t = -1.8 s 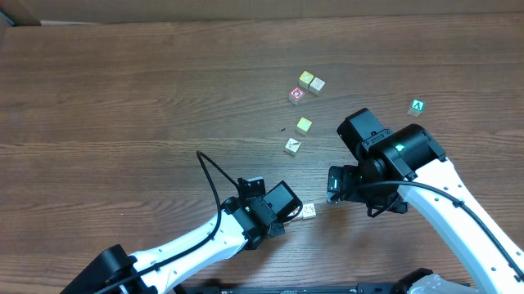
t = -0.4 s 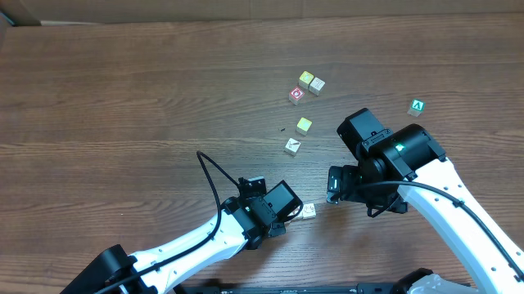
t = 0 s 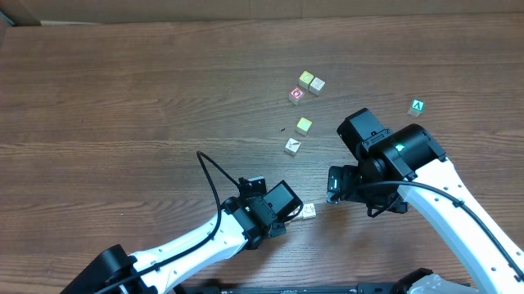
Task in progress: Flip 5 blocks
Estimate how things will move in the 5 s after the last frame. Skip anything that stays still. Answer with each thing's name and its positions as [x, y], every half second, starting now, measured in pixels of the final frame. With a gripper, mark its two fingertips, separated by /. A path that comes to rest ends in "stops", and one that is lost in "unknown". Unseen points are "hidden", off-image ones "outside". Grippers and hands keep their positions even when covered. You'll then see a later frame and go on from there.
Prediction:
robot's left gripper: [259, 223]/[269, 221] [257, 220]/[269, 217] [241, 227]/[241, 227] [249, 228]/[249, 228] [253, 219]/[253, 219] [257, 221]/[258, 221] [261, 219]/[261, 219] [253, 222]/[253, 222] [241, 200]/[264, 197] [235, 195]/[274, 195] [235, 195]/[275, 195]

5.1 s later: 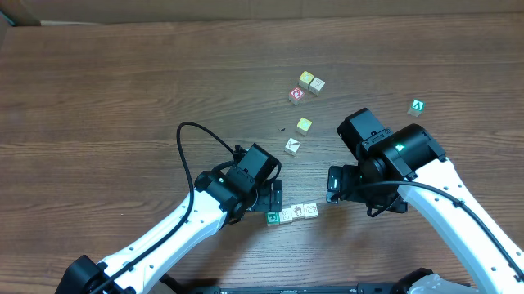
robot's left gripper: [235, 195]/[275, 195] [236, 190]/[275, 191] [236, 178]/[274, 179] [254, 155]/[291, 159] [270, 142]/[295, 153] [280, 143]/[298, 153] [285, 144]/[297, 150] [286, 145]/[298, 151] [289, 147]/[294, 149] [262, 147]/[267, 148] [233, 193]/[237, 193]

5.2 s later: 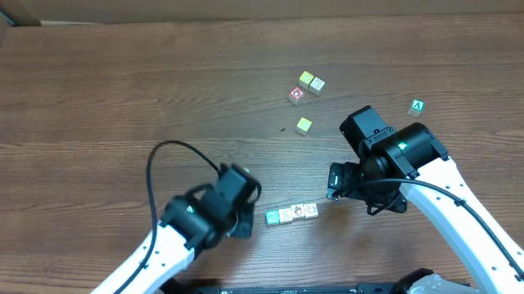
robot's left gripper: [235, 214]/[240, 215] [248, 229]/[253, 229] [251, 228]/[256, 227] [249, 224]/[253, 223] [253, 227]/[257, 226] [248, 228]/[262, 226] [245, 228]/[262, 225] [246, 227]/[252, 226] [241, 232]/[241, 232] [244, 231]/[245, 231] [244, 226]/[245, 226]

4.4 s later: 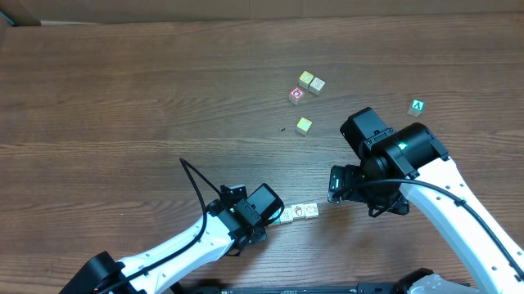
robot's left gripper: [244, 232]/[244, 232] [243, 228]/[243, 228] [246, 224]/[246, 224] [248, 223]/[248, 223] [246, 223]/[252, 221] [237, 223]/[237, 223] [231, 216]/[231, 216] stops
robot's right gripper: [334, 196]/[380, 204] [335, 197]/[380, 205] [335, 197]/[380, 205] [336, 198]/[381, 206] [336, 198]/[381, 206] [336, 183]/[357, 187] [329, 190]/[331, 190] [308, 184]/[310, 184] [292, 198]/[294, 198] [295, 200]/[297, 200] [297, 201]/[298, 201]

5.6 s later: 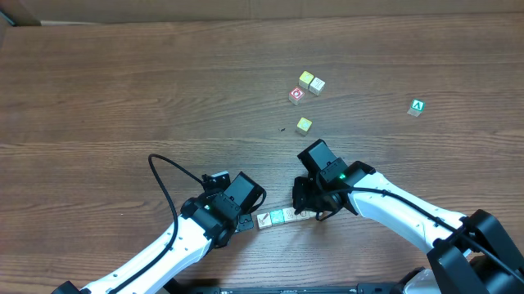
robot's left gripper: [231, 217]/[231, 217] [231, 217]/[231, 217] [231, 217]/[232, 217] [232, 217]/[232, 217] [232, 217]/[232, 217] [232, 217]/[232, 217] [231, 217]/[232, 217] [233, 218]/[233, 218] [237, 222]/[237, 222] [238, 222]/[238, 222] [243, 225]/[243, 225]
robot's right gripper: [297, 202]/[298, 202] [297, 197]/[298, 198] [307, 193]/[308, 193] [310, 195]/[311, 195] [311, 198]/[312, 198] [311, 199]/[312, 199] [307, 196]/[308, 196] [346, 172]/[347, 172] [338, 205]/[338, 205] [328, 209]/[329, 209] [327, 211]/[328, 211]

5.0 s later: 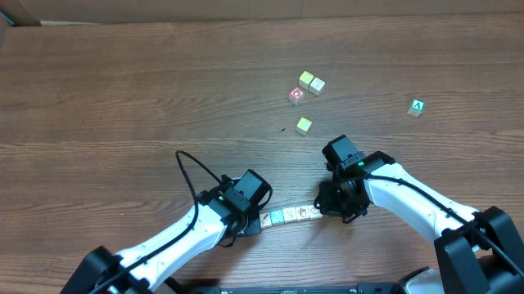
white block with round drawing: [315, 212] [315, 212] [315, 212] [315, 213] [314, 215] [314, 217] [311, 218] [311, 219] [310, 221] stops
robot's left gripper: [243, 225]/[243, 225] [250, 220]/[250, 220] [254, 222]/[254, 222] [253, 222]/[253, 222] [252, 223]/[252, 223] [249, 219]/[249, 219] [250, 212]/[250, 212] [250, 210]/[250, 210] [250, 209]/[250, 209] [248, 206]/[248, 206] [252, 201]/[252, 201]
robot's right gripper: [327, 211]/[328, 211] [324, 213]/[325, 213] [324, 214]/[324, 214] [323, 215]/[323, 215] [323, 219]/[323, 219] [322, 221]/[322, 221] [319, 222]/[319, 222] [320, 222]/[320, 222] [319, 224]/[319, 224] [316, 229]/[316, 229] [318, 231]/[318, 231]

